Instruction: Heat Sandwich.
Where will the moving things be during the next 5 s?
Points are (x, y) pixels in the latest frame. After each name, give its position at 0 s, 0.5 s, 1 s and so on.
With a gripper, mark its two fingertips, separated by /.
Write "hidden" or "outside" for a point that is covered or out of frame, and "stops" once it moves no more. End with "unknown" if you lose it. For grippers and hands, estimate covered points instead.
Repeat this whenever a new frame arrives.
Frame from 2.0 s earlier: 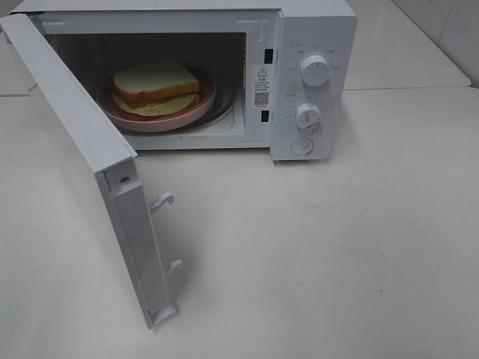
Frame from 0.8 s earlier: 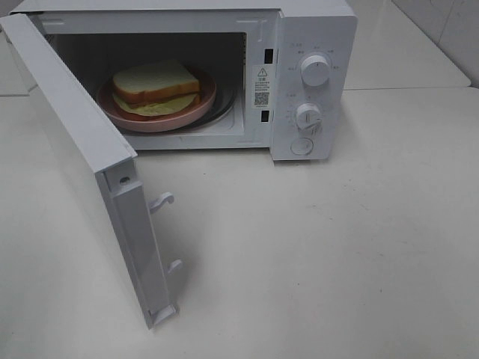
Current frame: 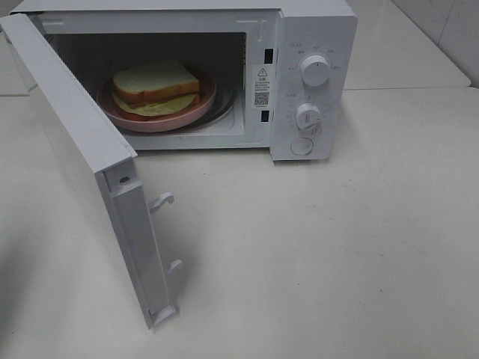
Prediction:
white microwave door: (85, 156) (85, 156) (85, 156) (93, 152) (129, 135) (152, 106) (153, 93) stops
left gripper: outside outside outside (35, 103)/(38, 108) (72, 105)/(75, 111) (127, 81)/(131, 86) (186, 70)/(190, 74) (198, 77)/(203, 81) (211, 84)/(216, 88) (205, 120)/(210, 123) (216, 160)/(221, 165)

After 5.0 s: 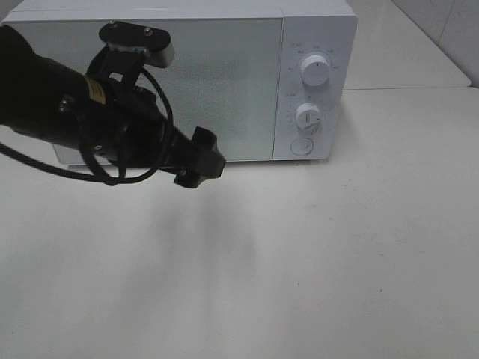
left gripper: (216, 160)/(221, 165) (127, 197)/(133, 200) outside outside outside outside outside outside outside outside outside

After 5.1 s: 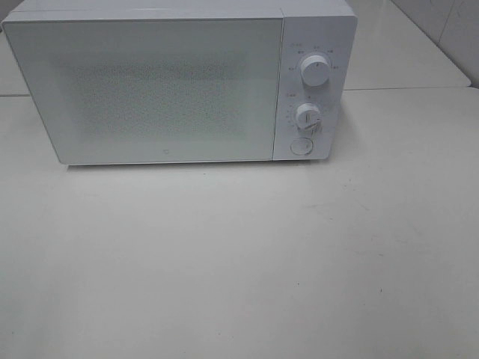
right gripper: outside outside outside (472, 82)/(475, 74) (433, 91)/(437, 84) (391, 110)/(396, 103) (352, 124)/(358, 118) (314, 131)/(326, 126) (285, 130)/(316, 126) (287, 125)/(319, 122) (288, 120)/(323, 118)

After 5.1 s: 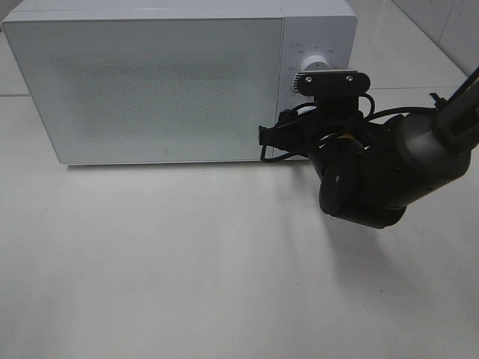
right gripper: (288, 119)/(323, 117) (294, 118)/(321, 117) (297, 116)/(319, 118) (300, 109)/(317, 125) (305, 105)/(311, 128) (309, 105)/(307, 128) (310, 105)/(306, 128) (309, 104)/(307, 129) (311, 104)/(311, 137) (314, 104)/(318, 148) (300, 127)/(317, 154)

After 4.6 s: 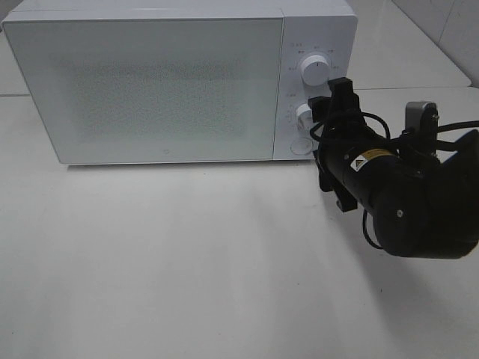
right gripper: (315, 104)/(320, 150) (296, 132)/(317, 155) (287, 217)/(293, 199) (336, 260)/(340, 247) (409, 276)/(406, 266) outside outside outside outside outside outside

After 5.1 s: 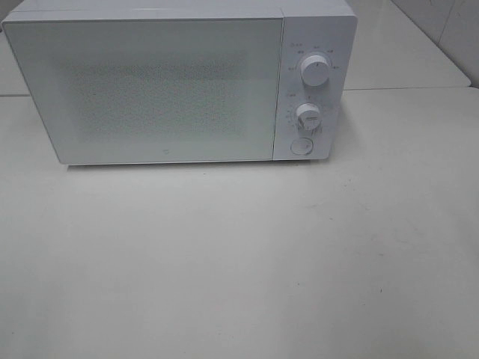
right gripper: outside (443, 70)/(446, 61) (418, 70)/(422, 61) (385, 101)/(389, 93) (348, 140)/(353, 133) (316, 162)/(321, 156) (310, 163)/(315, 160) (322, 151)/(326, 153) (327, 149)/(329, 154) (322, 158)/(323, 163) (317, 158)/(318, 163)

